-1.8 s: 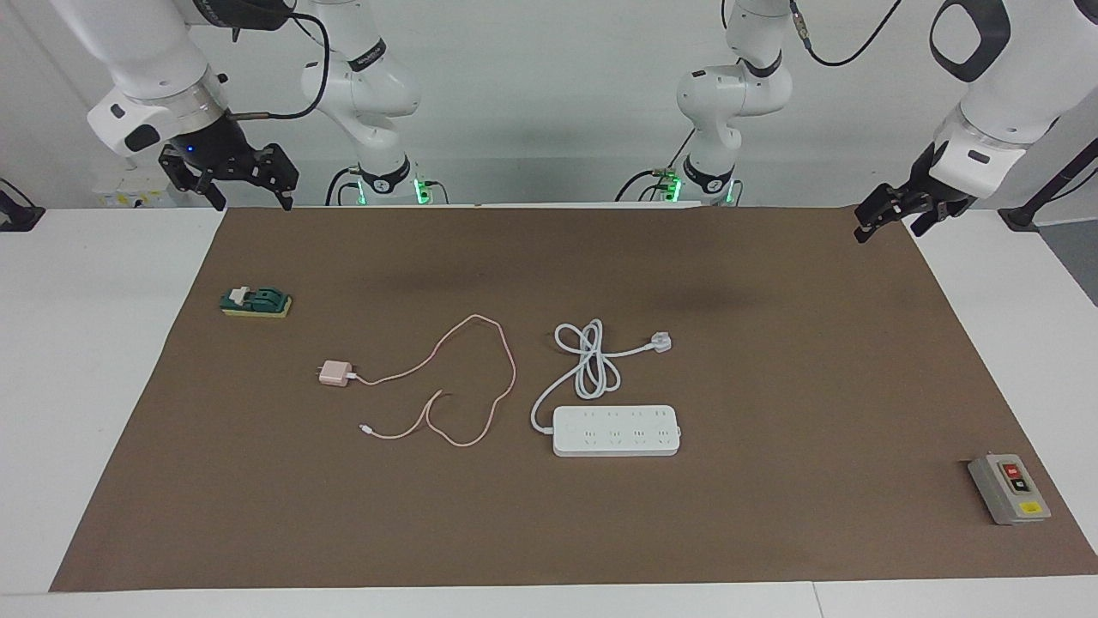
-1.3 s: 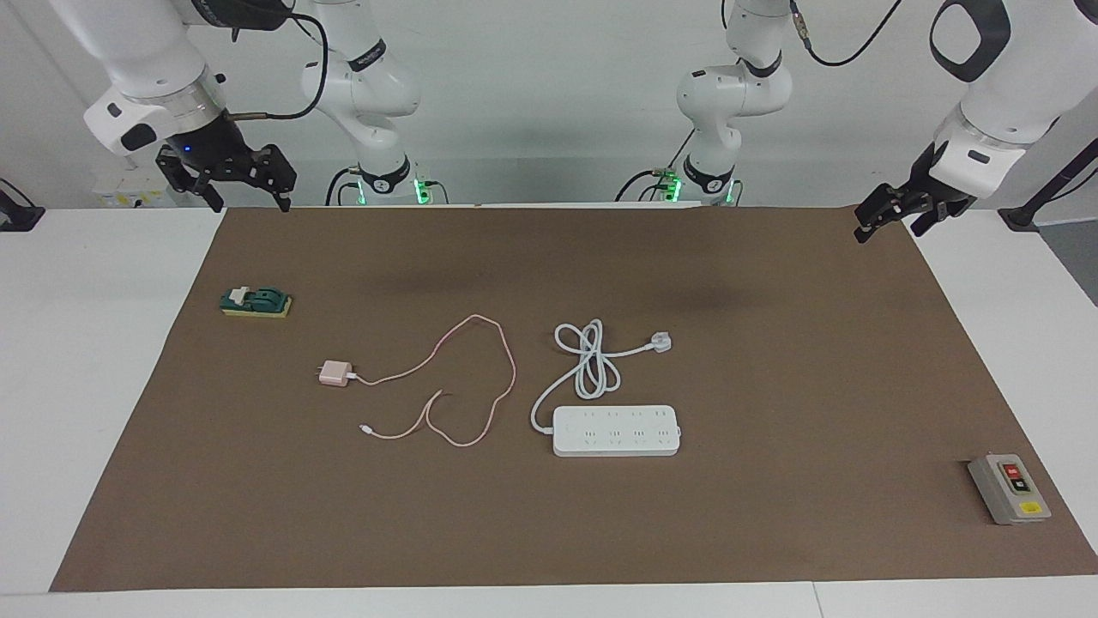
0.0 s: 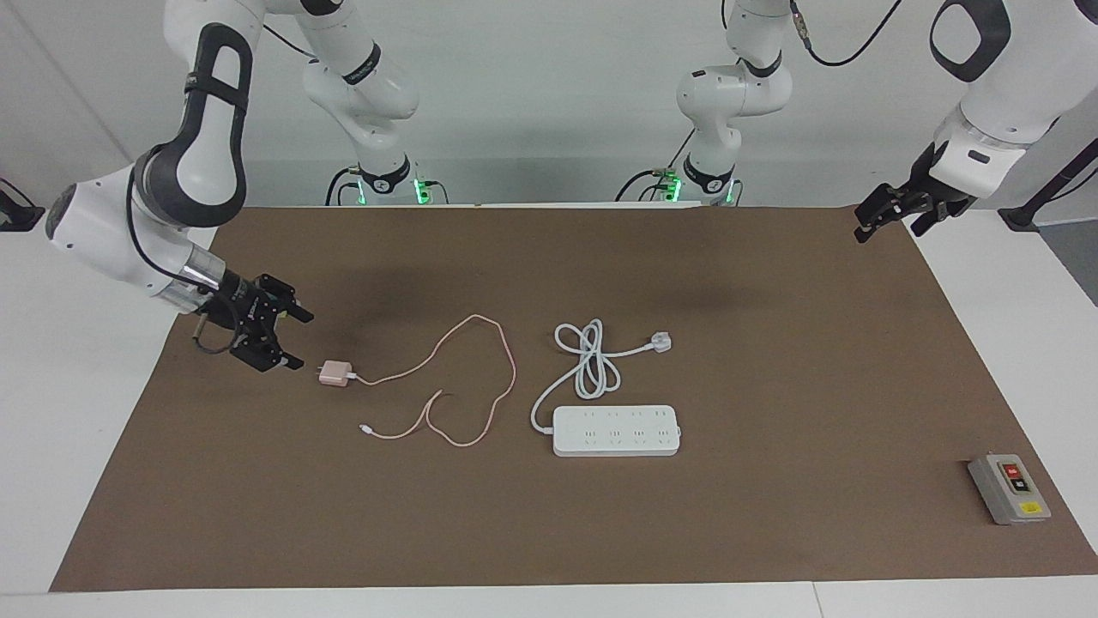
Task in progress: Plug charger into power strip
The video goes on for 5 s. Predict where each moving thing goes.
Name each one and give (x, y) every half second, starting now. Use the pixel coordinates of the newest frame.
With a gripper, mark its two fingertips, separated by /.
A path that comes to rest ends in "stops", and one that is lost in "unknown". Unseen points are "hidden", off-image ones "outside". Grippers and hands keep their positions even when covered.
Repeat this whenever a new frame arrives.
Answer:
pink charger with cable: (335, 373) (335, 373) (335, 373) (335, 373) (338, 370) (343, 366) (375, 359) (468, 334) (544, 316) (610, 301) (630, 297)
robot's left gripper: (862, 237)/(914, 231) (862, 237)/(914, 231) (862, 237)/(914, 231) (862, 237)/(914, 231) (862, 237)/(914, 231) (846, 237)/(893, 237) (840, 250)/(868, 261) (812, 270)/(816, 290) (762, 278)/(746, 299) (708, 288)/(694, 313) (678, 285)/(669, 316)
robot's right gripper: (309, 327)/(300, 370) (319, 340)/(313, 381) (326, 342)/(319, 382) (333, 348)/(326, 388) (339, 358)/(335, 382) (345, 360)/(343, 379) (379, 352)/(377, 375) (473, 322)/(473, 347) (556, 307)/(557, 332) (607, 294)/(610, 318) (624, 288)/(628, 311)

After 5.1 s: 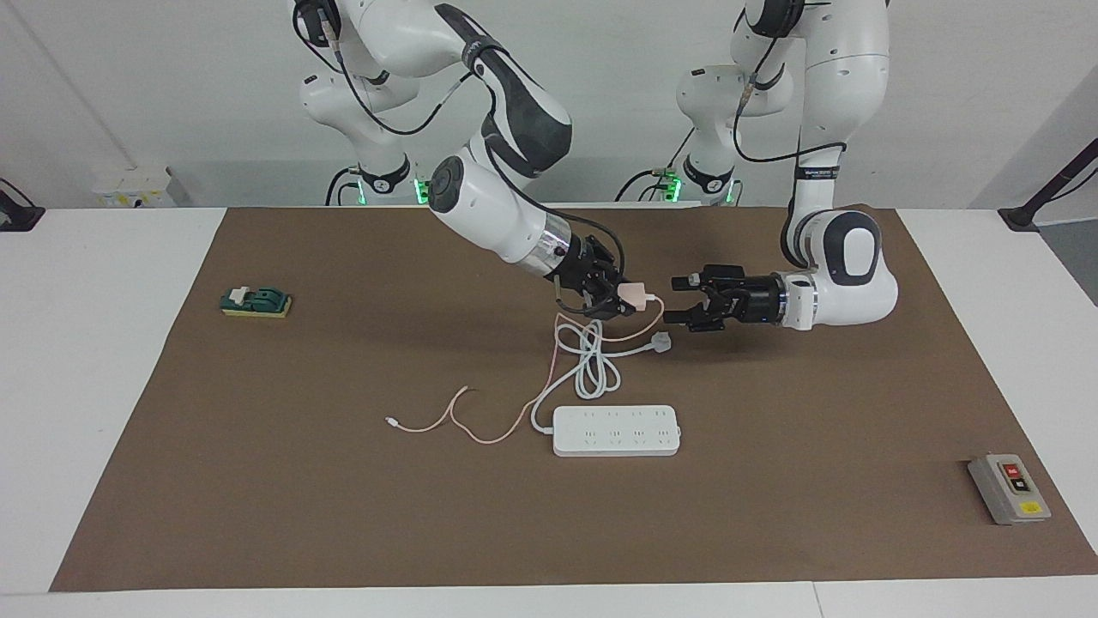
pink charger with cable: (631, 297) (637, 302) (637, 302) (637, 302) (639, 302) (640, 302) (641, 302) (649, 301) (682, 308) (727, 327) (721, 340)
robot's left gripper: (675, 284)/(666, 315) (656, 278)/(647, 309) (658, 287)/(647, 319) (642, 284)/(633, 316) (642, 284)/(632, 313) (641, 287)/(633, 309) (635, 295)/(633, 304) (643, 293)/(643, 303) (694, 304)/(700, 315) (719, 325)/(732, 337) (709, 344)/(721, 357)
robot's right gripper: (626, 289)/(629, 311) (632, 294)/(635, 317) (632, 294)/(635, 318) (632, 294)/(635, 317) (634, 293)/(637, 316) (634, 293)/(637, 316) (635, 292)/(638, 315) (630, 281)/(634, 325) (585, 297)/(582, 347) (467, 294)/(468, 342) (373, 281)/(398, 312)

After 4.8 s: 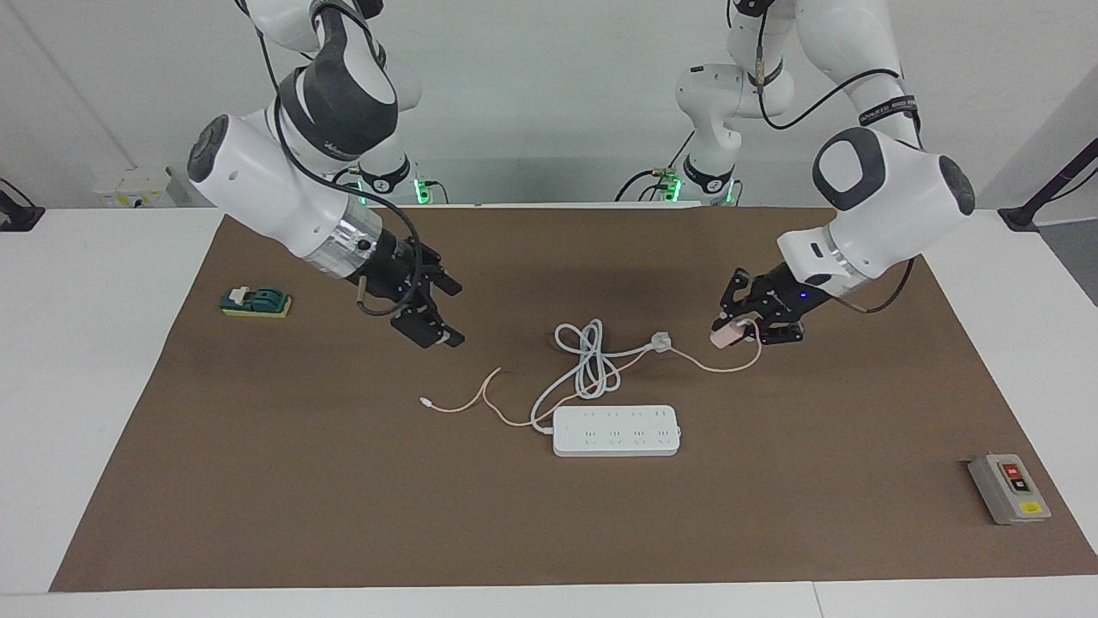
pink charger with cable: (727, 335) (702, 352) (676, 370) (671, 388) (667, 405) stops
robot's left gripper: (707, 334)/(719, 346) (694, 362)/(704, 375) (678, 367)/(686, 380) (672, 390)/(677, 403) (669, 403)/(674, 417) stops
robot's right gripper: (409, 287)/(423, 325) (317, 275)/(359, 292) (236, 229)/(299, 229) (220, 186)/(285, 182) (217, 212)/(283, 209) (220, 216)/(285, 216) stops

